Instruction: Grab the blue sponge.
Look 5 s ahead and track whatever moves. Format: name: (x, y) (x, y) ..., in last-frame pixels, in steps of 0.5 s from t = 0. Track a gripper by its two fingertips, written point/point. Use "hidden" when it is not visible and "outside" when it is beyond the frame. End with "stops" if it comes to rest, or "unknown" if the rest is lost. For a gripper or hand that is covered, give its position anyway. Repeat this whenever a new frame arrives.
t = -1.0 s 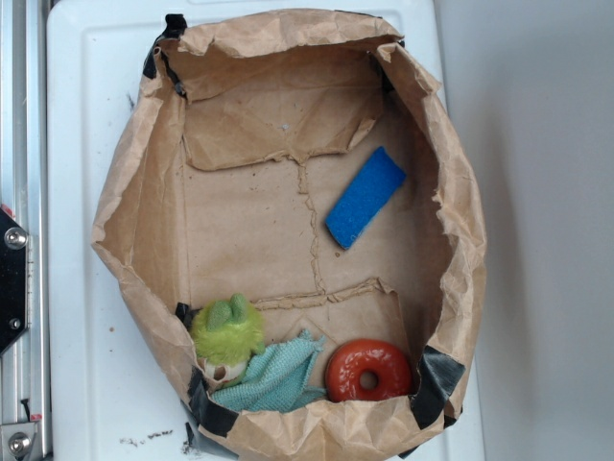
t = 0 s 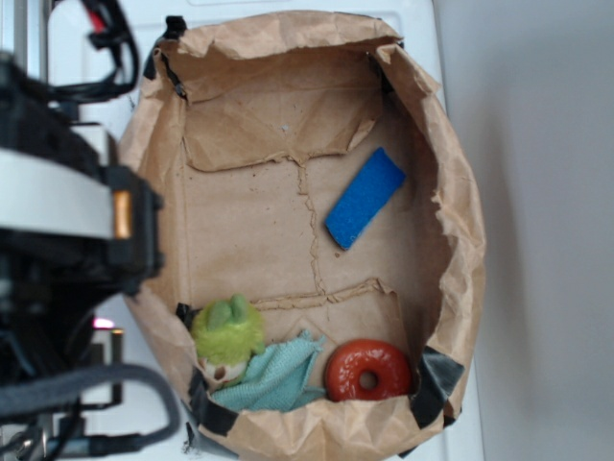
blue sponge: (366, 198) (366, 198) (366, 198) hidden hidden (366, 198) (366, 198) (365, 198) (363, 196) (350, 206) (303, 185)
black robot gripper: (101, 264)/(107, 351) (205, 248)/(237, 321) (271, 194)/(318, 252) (295, 188)/(342, 247) (319, 182)/(366, 242) (334, 173)/(380, 229) (338, 175)/(383, 230) (343, 176)/(386, 226) (348, 181)/(380, 212) (341, 188)/(370, 223) (288, 169)/(319, 210)

